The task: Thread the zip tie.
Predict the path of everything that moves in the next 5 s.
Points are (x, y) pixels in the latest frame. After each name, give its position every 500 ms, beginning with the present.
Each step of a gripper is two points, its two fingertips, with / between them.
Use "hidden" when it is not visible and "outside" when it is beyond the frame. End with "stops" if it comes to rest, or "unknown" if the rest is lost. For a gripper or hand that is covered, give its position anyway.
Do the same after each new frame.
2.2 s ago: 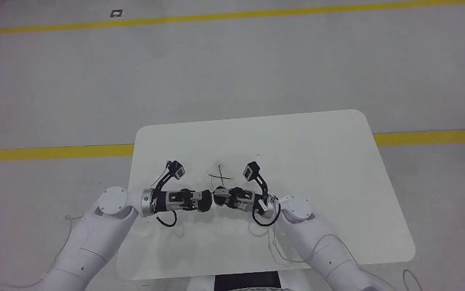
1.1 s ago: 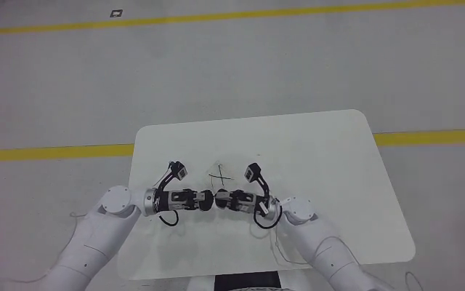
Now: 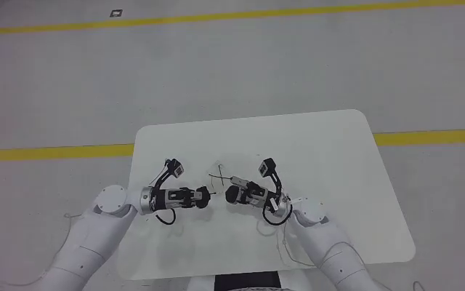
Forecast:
black zip tie: (203, 195) (198, 187) (184, 185) (174, 184) stops
robot's left gripper: (210, 196)/(210, 196) (205, 188)/(205, 188) (179, 185)/(179, 185) stops
robot's right gripper: (232, 179)/(226, 193) (236, 177)/(228, 195) (234, 175)/(228, 192) (209, 190)/(233, 178) (204, 187)/(230, 171) (200, 186)/(227, 166) (199, 188)/(227, 167) (194, 187)/(224, 168) (197, 188)/(224, 173) (209, 185)/(221, 178) (211, 182)/(223, 176)

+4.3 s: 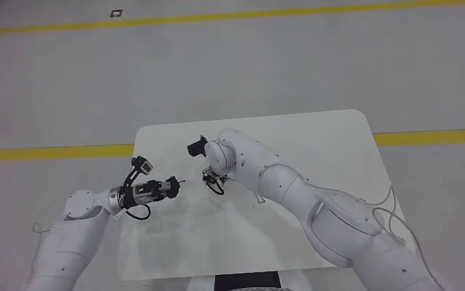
robot's right gripper: (207, 184)/(220, 178) (212, 184)/(222, 178) (212, 184)/(224, 177) (214, 187)/(225, 181) (219, 185)/(221, 184) (220, 186)/(229, 181) (225, 187)/(226, 186) (223, 182)/(224, 182) (218, 177)/(218, 177) (215, 174)/(215, 174) (211, 168)/(212, 168)

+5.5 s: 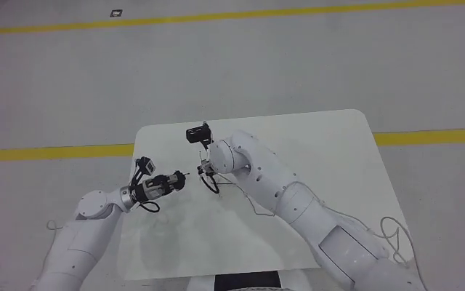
black zip tie: (179, 178) (179, 178) (179, 178) (179, 178) (179, 178) (181, 179) (185, 181) (188, 183) stops
black zip tie: (201, 166) (203, 166) (210, 169) (210, 172) (208, 175) (207, 175) (205, 172) stops
robot's left gripper: (185, 177)/(185, 176) (185, 177)/(185, 177) (185, 177)/(185, 177) (185, 177)/(185, 177) (185, 177)/(185, 177) (185, 177)/(185, 177) (190, 180)/(190, 180) (195, 185)/(195, 184) stops
robot's right gripper: (205, 170)/(205, 169) (206, 169)/(206, 169) (211, 172)/(211, 172) (211, 182)/(212, 182) (209, 186)/(209, 186) (203, 182)/(203, 182) (202, 175)/(203, 174) stops

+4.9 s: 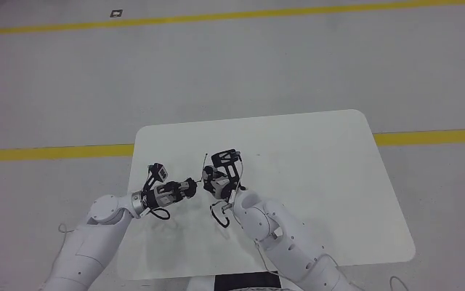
robot's left gripper: (196, 184)/(196, 184) (196, 184)/(196, 184) (196, 184)/(196, 184) (196, 184)/(196, 184) (196, 184)/(196, 184) (196, 184)/(196, 184) (196, 184)/(196, 184) (196, 184)/(196, 184) (196, 184)/(196, 184) (197, 184)/(197, 184) (189, 174)/(189, 174)
robot's right gripper: (202, 172)/(203, 172) (201, 173)/(201, 173) (201, 175)/(202, 175) (204, 175)/(204, 175) (203, 176)/(203, 176) (201, 179)/(201, 179) (199, 181)/(200, 181) (199, 181)/(200, 181) (195, 180)/(211, 178) (193, 189)/(226, 178) (200, 191)/(234, 166)

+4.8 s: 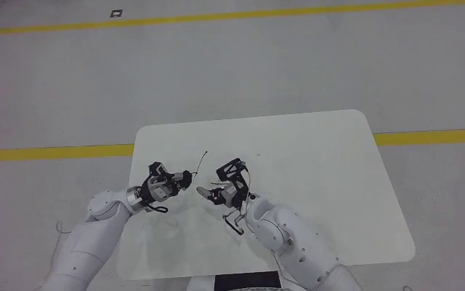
black zip tie: (186, 176) (189, 176) (192, 176) (195, 175) stops
black zip tie: (200, 163) (202, 162) (205, 162) (208, 161) (207, 160) (207, 159) (207, 159) (207, 159) (207, 159) (207, 163) (207, 169)
robot's right gripper: (196, 191)/(229, 170) (201, 194)/(234, 165) (200, 195)/(233, 168) (200, 192)/(235, 165) (202, 187)/(236, 166) (201, 182)/(219, 172) (201, 180)/(213, 173) (200, 180)/(211, 173) (201, 177)/(207, 173) (206, 175)/(206, 175) (208, 178)/(208, 178)

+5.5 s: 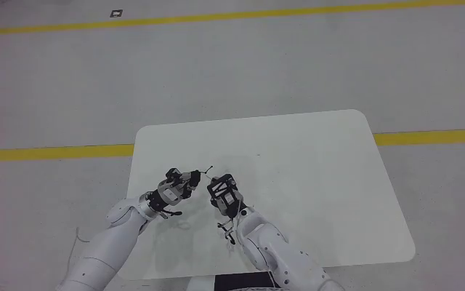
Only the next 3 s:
black zip tie: (195, 175) (195, 175) (195, 175) (195, 174) (195, 174) (192, 175) (184, 178)
black zip tie: (207, 175) (210, 178) (213, 181) (211, 182) (209, 182) (204, 183) (196, 188)
robot's left gripper: (201, 173)/(201, 173) (201, 173)/(201, 173) (201, 173)/(201, 173) (201, 173)/(201, 173) (201, 173)/(201, 173) (201, 173)/(201, 173) (191, 179)/(191, 179)
robot's right gripper: (211, 181)/(211, 181) (214, 183)/(214, 183) (215, 185)/(215, 184) (217, 185)/(217, 185) (223, 181)/(223, 181) (208, 191)/(240, 172) (231, 181)/(266, 163)

